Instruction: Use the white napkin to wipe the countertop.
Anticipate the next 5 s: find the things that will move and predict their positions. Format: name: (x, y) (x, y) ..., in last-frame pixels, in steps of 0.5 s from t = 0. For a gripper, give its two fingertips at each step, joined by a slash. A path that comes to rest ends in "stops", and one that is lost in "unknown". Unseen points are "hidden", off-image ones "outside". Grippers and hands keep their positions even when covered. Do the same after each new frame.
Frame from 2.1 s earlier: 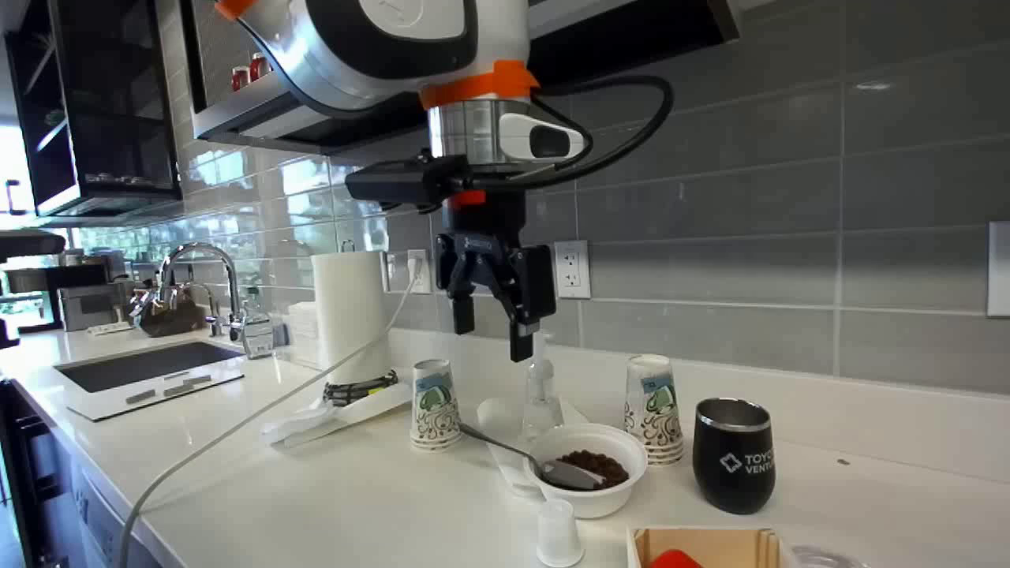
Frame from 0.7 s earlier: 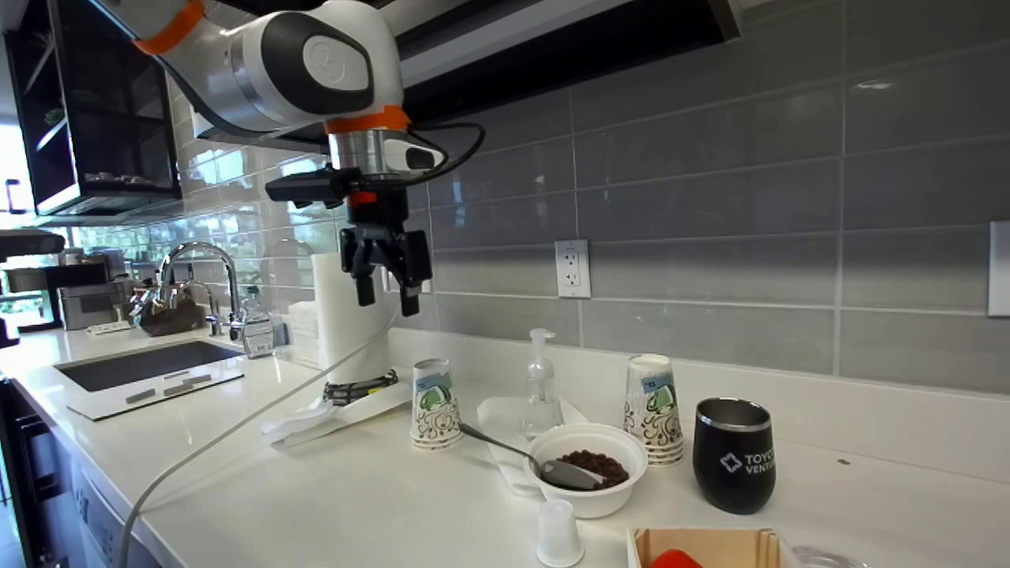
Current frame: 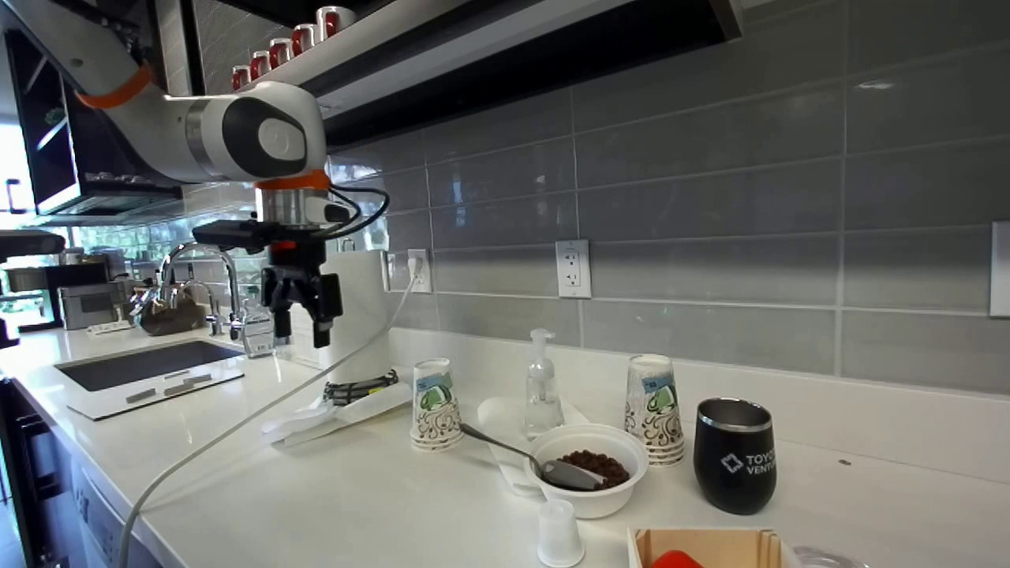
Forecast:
white napkin: (300, 421) (300, 421) (301, 423) (302, 426) (304, 427) (308, 416) (310, 403) (301, 431) (299, 457) (315, 476) (339, 471)
gripper: (323, 346)/(286, 338) (314, 384)/(284, 368) (307, 420)/(282, 400) (311, 435)/(288, 416) (309, 435)/(300, 428) (310, 422)/(309, 422) (326, 387)/(325, 387) (319, 420)/(318, 420) (298, 465)/(297, 465) (310, 493)/(309, 493) (364, 478)/(364, 478)

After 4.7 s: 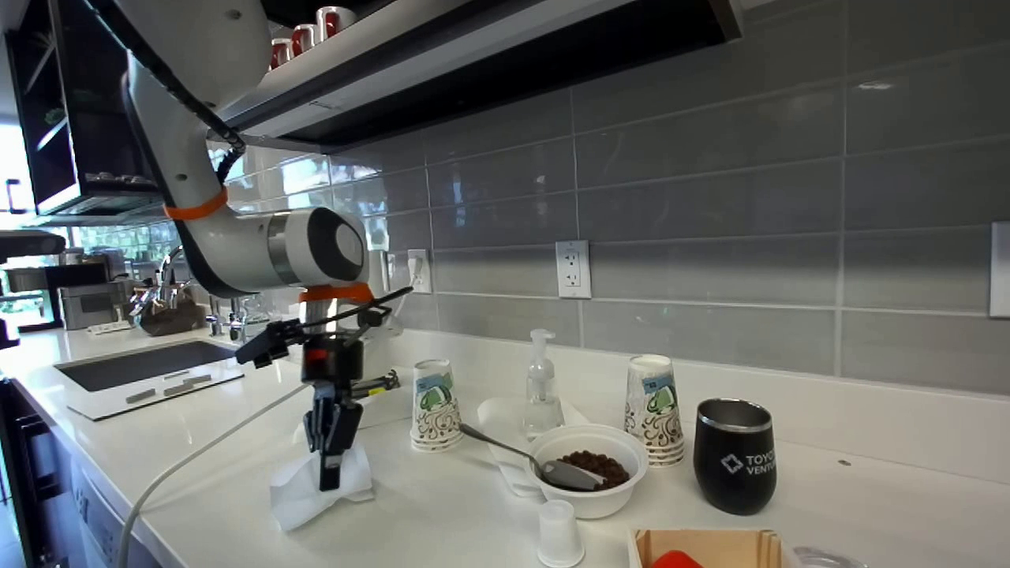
white napkin: (320, 483) (348, 466) (349, 456) (304, 468) (285, 500) (314, 528) (383, 501) (376, 469) (323, 502) (336, 549) (404, 530)
gripper: (330, 488)/(330, 488) (371, 472)/(370, 472) (360, 461)/(360, 461) (303, 479)/(303, 479) (248, 534)/(248, 533) (313, 556)/(313, 556) (377, 532)/(377, 532) (371, 489)/(371, 489) (311, 523)/(311, 523) outside outside

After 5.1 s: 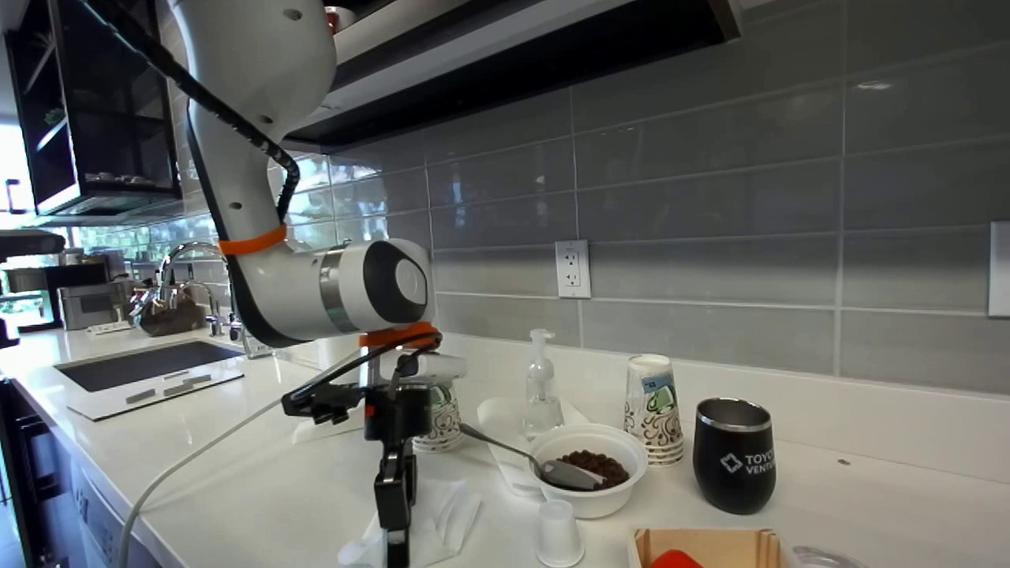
white napkin: (413, 527) (386, 523) (358, 519) (327, 520) (321, 561) (397, 560) (457, 523) (471, 486) (430, 491) hidden hidden
gripper: (399, 566)/(399, 566) (422, 504)/(422, 504) (372, 506)/(372, 506) (327, 532)/(327, 532) outside outside (453, 538)/(454, 538) (463, 492)/(463, 492) (417, 501)/(417, 501) outside outside

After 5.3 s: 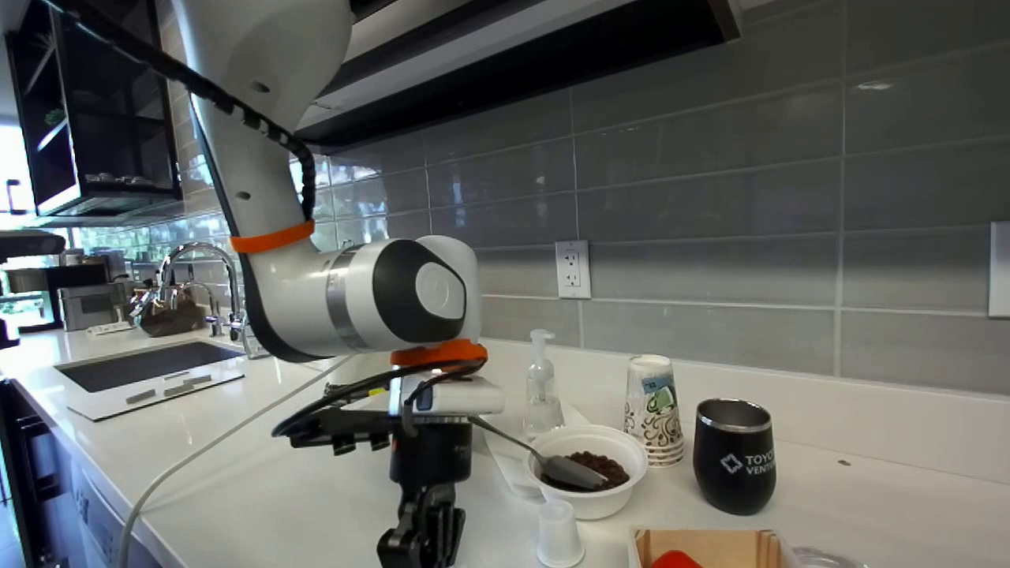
white napkin: hidden (499, 541) (489, 499) (434, 468) (382, 489) (394, 488) (400, 479) (371, 413) (369, 377) (344, 394) (343, 403)
gripper: outside outside (470, 514)/(470, 513) (416, 480)/(416, 480) (366, 506)/(366, 505) (357, 559)/(357, 558) (379, 472)/(379, 472) (357, 403)/(357, 403) (358, 367)/(358, 367) (327, 381)/(327, 380) (327, 407)/(326, 406)

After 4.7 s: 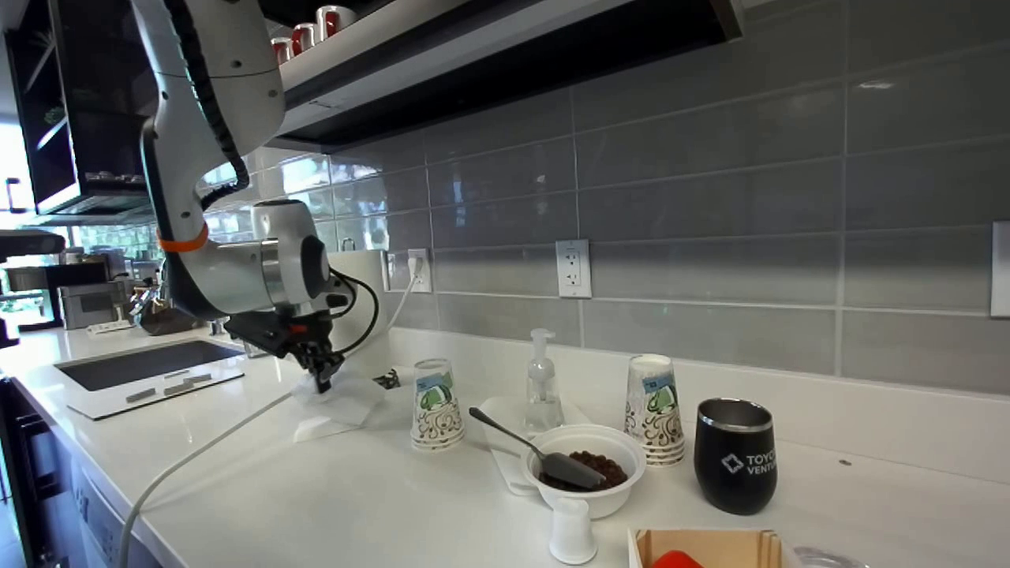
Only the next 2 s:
white napkin: (336, 399) (346, 406) (353, 409) (352, 410) (346, 429)
gripper: (324, 389)/(324, 389) (330, 410)/(328, 409) (346, 407)/(326, 399) (348, 381)/(317, 368) (362, 356)/(330, 347)

